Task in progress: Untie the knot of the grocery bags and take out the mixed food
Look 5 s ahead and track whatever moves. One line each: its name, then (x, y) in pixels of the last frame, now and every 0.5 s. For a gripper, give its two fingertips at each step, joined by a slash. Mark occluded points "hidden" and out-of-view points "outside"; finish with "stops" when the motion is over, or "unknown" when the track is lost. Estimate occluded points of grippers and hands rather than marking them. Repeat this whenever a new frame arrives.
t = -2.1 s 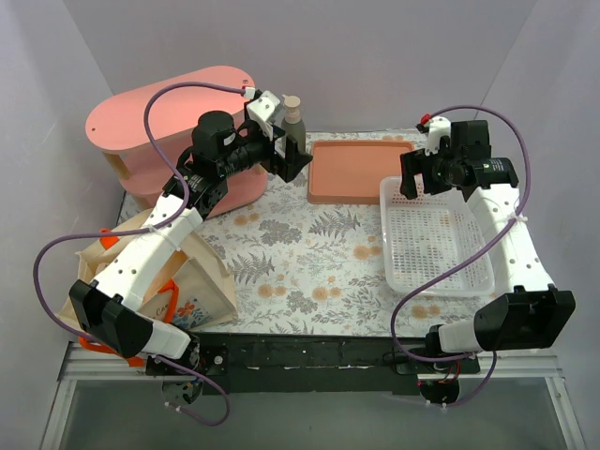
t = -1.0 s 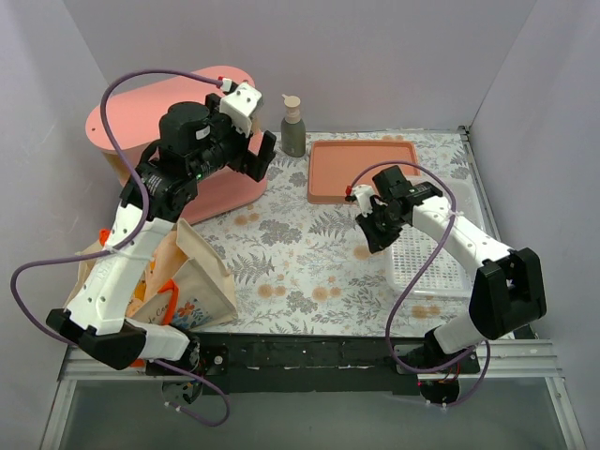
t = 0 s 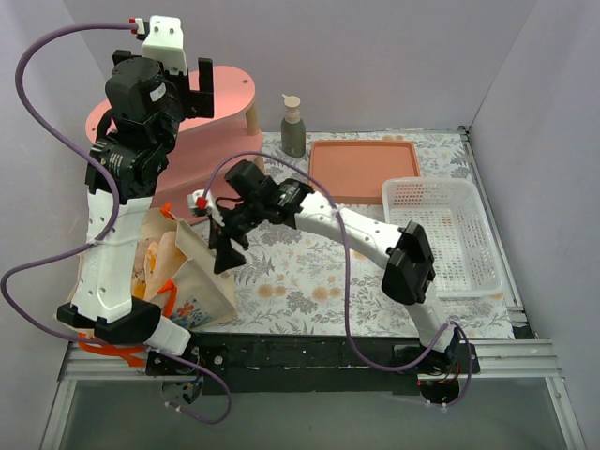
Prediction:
beige tote bag with orange handles: (153, 279) (156, 278) (245, 252) (250, 252) (250, 252) (250, 252) (250, 252) (250, 252) (250, 252) (239, 256) (219, 263)
pale orange plastic grocery bag: (142, 270) (145, 269) (237, 251) (243, 250) (242, 253) (240, 259) (242, 257) (254, 208) (360, 178) (358, 223) (347, 232)
robot's left gripper: (151, 80)/(202, 83) (153, 96)/(203, 101) (197, 149)/(236, 168) (215, 195)/(246, 211) (201, 199)/(236, 210) (203, 199)/(238, 208) (203, 198)/(238, 208) (195, 186)/(231, 193) (214, 190)/(246, 203) (170, 227)/(207, 239) (151, 269)/(152, 269)
robot's right gripper: (214, 270)/(210, 248) (203, 268)/(203, 268) (301, 250)/(301, 250) (304, 213)/(312, 183) (256, 255)/(252, 227) (261, 284)/(246, 253) (246, 251)/(246, 251) (276, 178)/(276, 178) (371, 166)/(371, 166) (359, 200)/(359, 200) (345, 212)/(345, 212)

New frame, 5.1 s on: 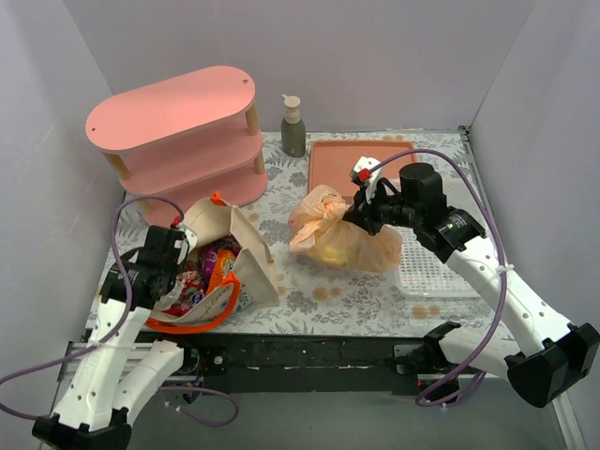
beige tote bag with orange handles: (214, 265) (200, 265) (191, 262) (187, 263) (174, 263) (162, 262) stops
pale orange plastic grocery bag: (344, 234) (341, 237) (341, 237) (349, 246) (348, 256) (327, 265) (316, 267) (314, 265) (308, 267) (306, 273) (307, 273)
robot's left gripper: (136, 276)/(137, 277) (104, 270)/(115, 283) (96, 155)/(131, 172) (267, 212)/(267, 213) (215, 276)/(215, 277) (225, 240)/(234, 246) (273, 238)/(291, 258) (289, 241)/(289, 242) (251, 237)/(268, 248) (276, 218)/(290, 234) (267, 253)/(278, 271)
robot's right gripper: (343, 214)/(343, 214) (338, 217)/(338, 217) (340, 217)/(340, 217) (348, 214)/(348, 214) (342, 237)/(342, 237) (314, 260)/(316, 252) (323, 263)/(327, 246) (328, 255)/(328, 255) (342, 266)/(347, 251) (308, 251)/(316, 233) (299, 264)/(305, 247)

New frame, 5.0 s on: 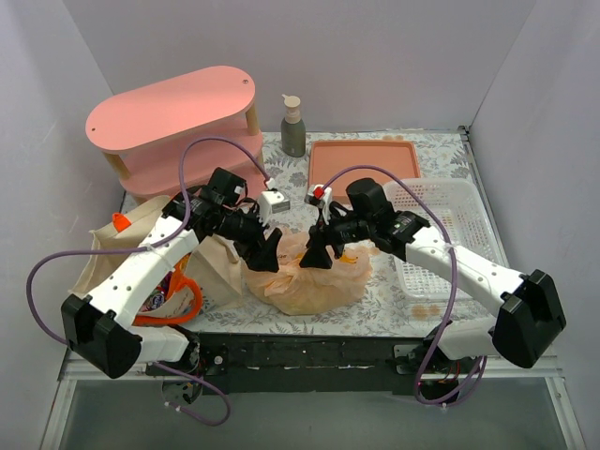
pale orange plastic grocery bag: (307, 273) (307, 269) (314, 252) (323, 238) (325, 243) (323, 244) (320, 246) (315, 248) (318, 248) (318, 249) (315, 225)
robot's left gripper: (268, 251)/(278, 268) (277, 259)/(280, 263) (258, 206)/(259, 206) (242, 207)/(262, 225) (301, 211)/(314, 229) (299, 223)/(310, 239) (292, 227)/(293, 228) (242, 231)/(258, 248) (249, 201)/(275, 224) (248, 200)/(276, 224) (282, 198)/(283, 198)
robot's right gripper: (299, 263)/(306, 246) (302, 255)/(302, 255) (315, 201)/(315, 201) (347, 222)/(347, 222) (343, 225)/(343, 225) (345, 216)/(345, 216) (352, 211)/(352, 211) (367, 234)/(384, 216) (334, 206)/(348, 180) (328, 265)/(327, 235) (329, 210)/(329, 210)

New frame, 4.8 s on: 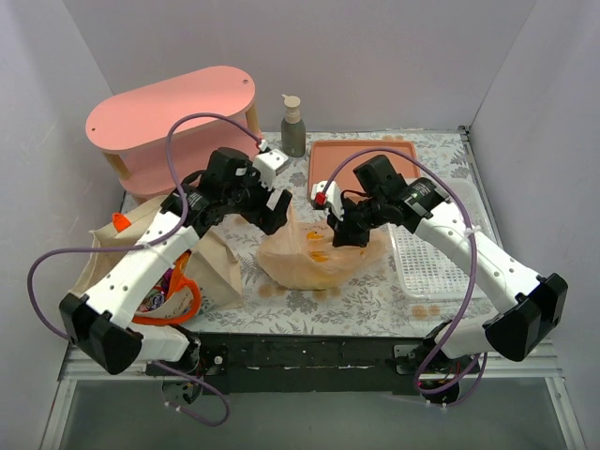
pale orange plastic grocery bag: (318, 250) (311, 196) (300, 234) (304, 242) (320, 240) (322, 240) (311, 236) (302, 238) (302, 249) (313, 248) (314, 247)
robot's left gripper: (263, 201)/(286, 220) (261, 123)/(262, 124) (236, 181)/(251, 212) (281, 134)/(305, 168) (322, 216)/(336, 250) (266, 243)/(277, 267) (256, 198)/(256, 200) (243, 227)/(251, 247) (277, 192)/(295, 225) (304, 220)/(318, 251) (285, 235)/(285, 236)
robot's right gripper: (332, 244)/(332, 244) (349, 145)/(349, 145) (360, 202)/(360, 202) (357, 216)/(357, 216) (381, 185)/(381, 185) (383, 202)/(383, 202) (373, 185)/(373, 185) (371, 213)/(371, 213) (375, 227)/(375, 227) (379, 203)/(379, 203) (379, 197)/(392, 187)

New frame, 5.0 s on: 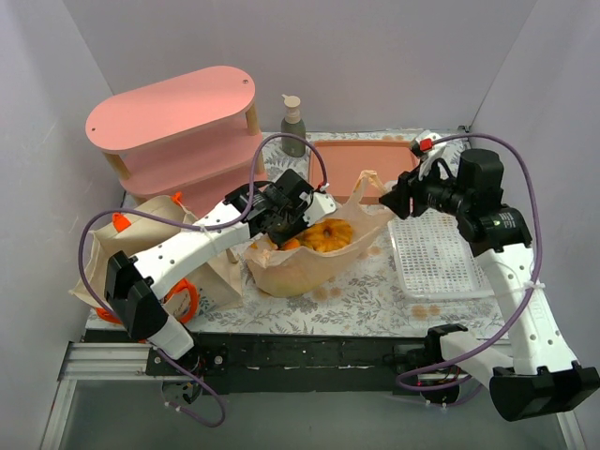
pale orange plastic grocery bag: (314, 247) (314, 250) (314, 254) (310, 250) (308, 248) (309, 252) (307, 258) (298, 263) (297, 262) (296, 262) (294, 265)
yellow banana bunch: hidden hidden hidden hidden (307, 280) (307, 282) (306, 286) (303, 282) (303, 280) (304, 276) (300, 258)
robot's left gripper: (285, 235)/(285, 236) (295, 214)/(296, 215) (295, 218)/(295, 219) (291, 212)/(292, 213) (280, 218)/(281, 218) (270, 226)/(277, 233) (251, 253)/(260, 264) (236, 265)/(244, 279) (236, 264)/(245, 278) (235, 261)/(243, 274) (235, 255)/(249, 276)
robot's right gripper: (379, 197)/(392, 187) (340, 196)/(341, 192) (316, 233)/(316, 233) (283, 287)/(283, 287) (296, 279)/(296, 278) (318, 301)/(318, 294) (316, 284)/(316, 274) (306, 290)/(305, 269) (303, 285)/(303, 272) (315, 278)/(314, 275) (309, 259)/(308, 253)

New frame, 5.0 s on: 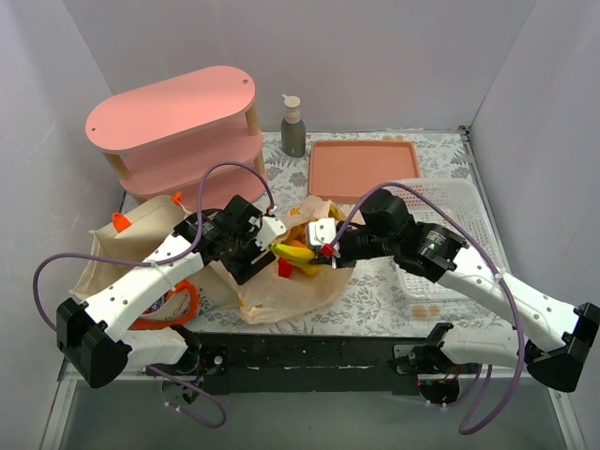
pale orange plastic grocery bag: (293, 265) (307, 251) (325, 246) (322, 246) (315, 241) (310, 239) (314, 242) (316, 244) stops
yellow banana bunch: (300, 257) (343, 175) (385, 172) (348, 195) (345, 226) (344, 253) (353, 168) (417, 137) (442, 227) (427, 240) (420, 232)
robot's left gripper: (235, 255)/(249, 276) (243, 249)/(258, 271) (257, 240)/(270, 261) (271, 226)/(271, 227) (262, 202)/(262, 203) (255, 201)/(255, 201) (257, 209)/(258, 210) (263, 214)/(264, 215) (266, 219)/(267, 219) (268, 222)/(268, 223) (271, 221)/(272, 222)
robot's right gripper: (309, 257)/(308, 251) (333, 189)/(336, 182) (379, 180)/(383, 178) (341, 192)/(342, 190) (345, 225)/(345, 223) (353, 255)/(351, 254) (349, 155)/(346, 151) (428, 141)/(433, 141) (434, 216)/(439, 217) (418, 231)/(423, 232) (414, 222)/(418, 224)

